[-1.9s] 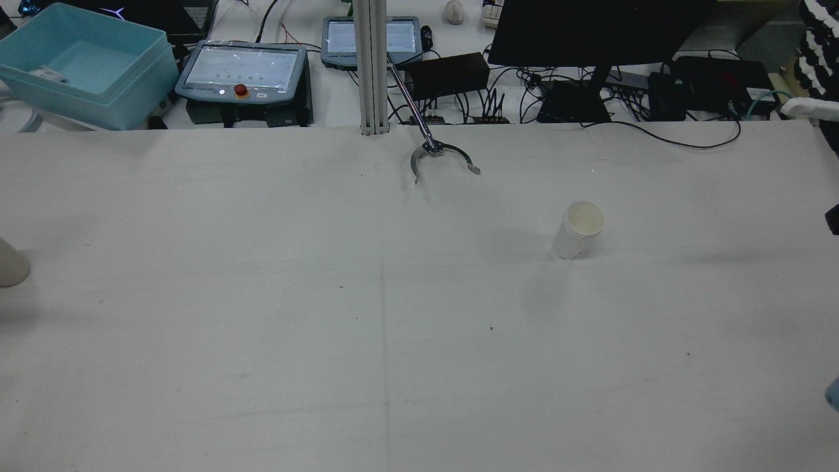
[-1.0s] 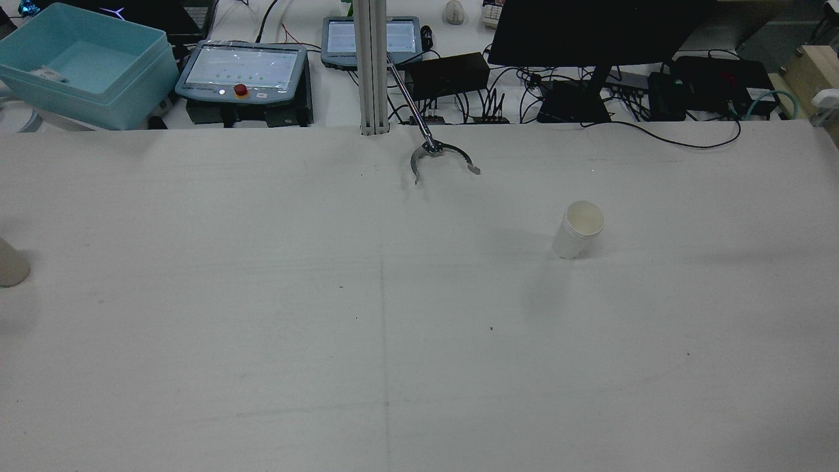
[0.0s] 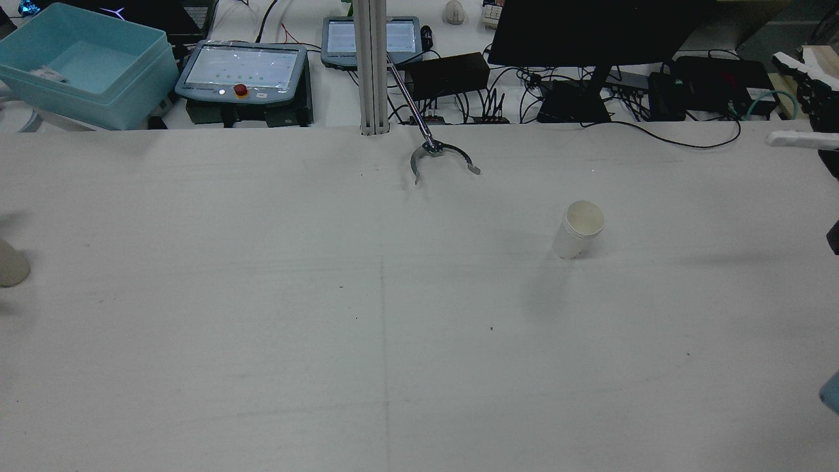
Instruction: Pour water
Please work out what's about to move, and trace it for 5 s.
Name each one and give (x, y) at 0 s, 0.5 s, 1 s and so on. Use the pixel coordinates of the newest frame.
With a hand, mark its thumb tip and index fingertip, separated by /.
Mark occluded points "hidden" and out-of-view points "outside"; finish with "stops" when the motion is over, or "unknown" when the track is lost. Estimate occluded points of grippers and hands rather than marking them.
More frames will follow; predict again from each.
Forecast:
beige paper cup: (4, 261) (4, 261) (5, 261) (8, 261) (8, 261) (7, 258) (2, 251) (1, 243) (0, 243) hidden hidden
left robot hand: outside outside (0, 286)/(4, 189) (0, 290)/(11, 193) (4, 291)/(11, 193) (13, 276)/(15, 194) (7, 258)/(13, 197) (3, 244)/(14, 187) (7, 254)/(10, 186) outside outside
right robot hand: (768, 138)/(775, 55) (756, 147)/(763, 66) (753, 149)/(760, 69) (750, 153)/(757, 75) (747, 156)/(753, 80) (749, 155)/(754, 79) (749, 153)/(755, 76) (756, 147)/(762, 68) (762, 141)/(768, 63) stops

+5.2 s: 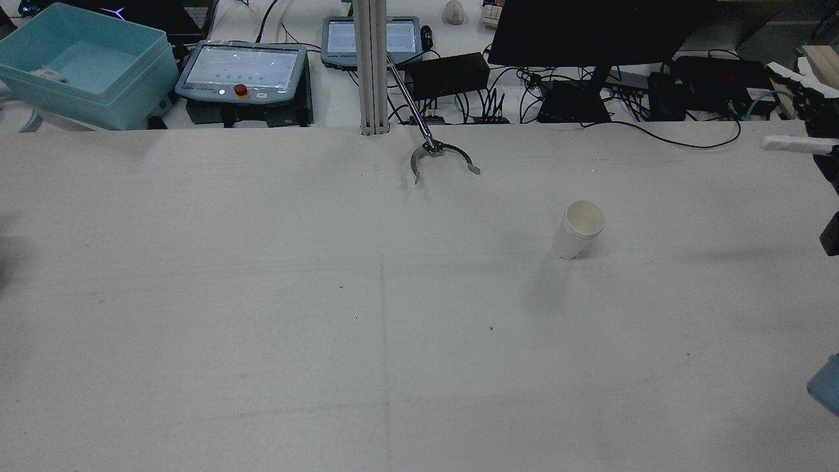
right robot hand: (762, 143)/(768, 64) (731, 152)/(750, 79) (680, 170)/(700, 101) (621, 213)/(638, 144) (589, 231)/(606, 162) (567, 236)/(581, 169) (564, 245)/(575, 179) (576, 250)/(588, 185) (594, 255)/(606, 190) (593, 249)/(607, 184) (579, 245)/(590, 188)

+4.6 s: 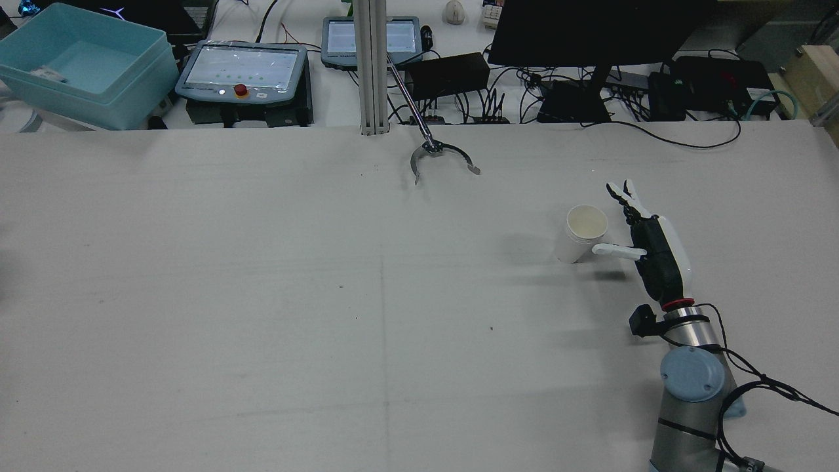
beige paper cup: hidden hidden hidden hidden hidden hidden (55, 214) (189, 213) (331, 239) (359, 252) (387, 266)
white paper cup: (581, 233) (579, 233) (577, 232) (570, 232) (562, 227) (567, 212) (579, 185) (584, 160) (585, 141) (546, 129) (507, 116)
left robot hand: outside outside outside outside outside outside (63, 223)/(79, 156) (206, 230)/(225, 163) (347, 260)/(365, 192) (375, 274)/(394, 205) (403, 288)/(422, 217)
right robot hand: (593, 248)/(607, 184) (576, 244)/(587, 190) (560, 240)/(567, 195) (543, 242)/(553, 204) (532, 237)/(545, 206) (535, 220)/(546, 194) (546, 192)/(559, 164) (550, 168)/(565, 135) (549, 152)/(564, 115) (506, 154)/(522, 99) (463, 156)/(480, 83)

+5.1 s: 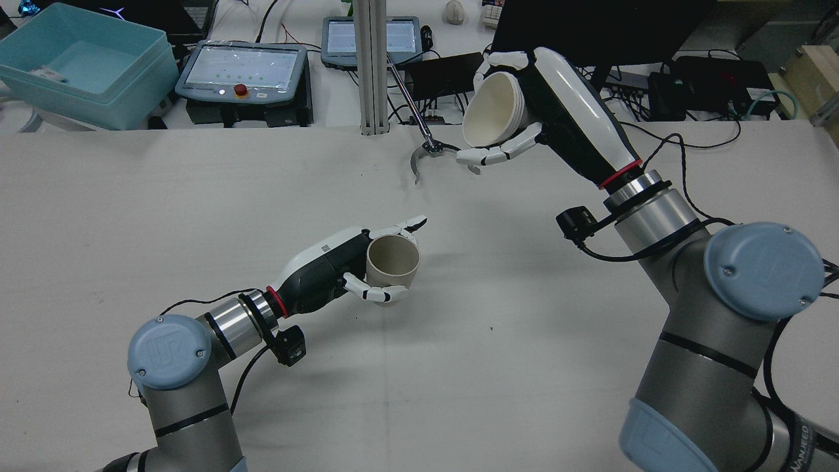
beige paper cup: (391, 267) (384, 256) (378, 247) (363, 232) (291, 191) (146, 166) hidden hidden hidden hidden (80, 212)
white paper cup: (502, 114) (476, 161) (455, 192) (477, 162) (568, 102) (650, 93) (662, 108) (653, 130) (640, 145) (631, 155) (631, 157)
left robot hand: (406, 290)/(426, 219) (398, 278)/(418, 207) (392, 270)/(411, 198) (378, 254)/(396, 183) (310, 209)/(322, 142) (167, 179)/(174, 117) outside outside outside outside outside
right robot hand: (458, 156)/(475, 81) (439, 205)/(444, 128) (423, 237)/(421, 160) (440, 204)/(444, 132) (523, 132)/(542, 74) (603, 100)/(636, 57) (616, 109)/(651, 73) (611, 131)/(639, 99) (601, 146)/(627, 113) (593, 156)/(619, 122) (593, 160)/(619, 125)

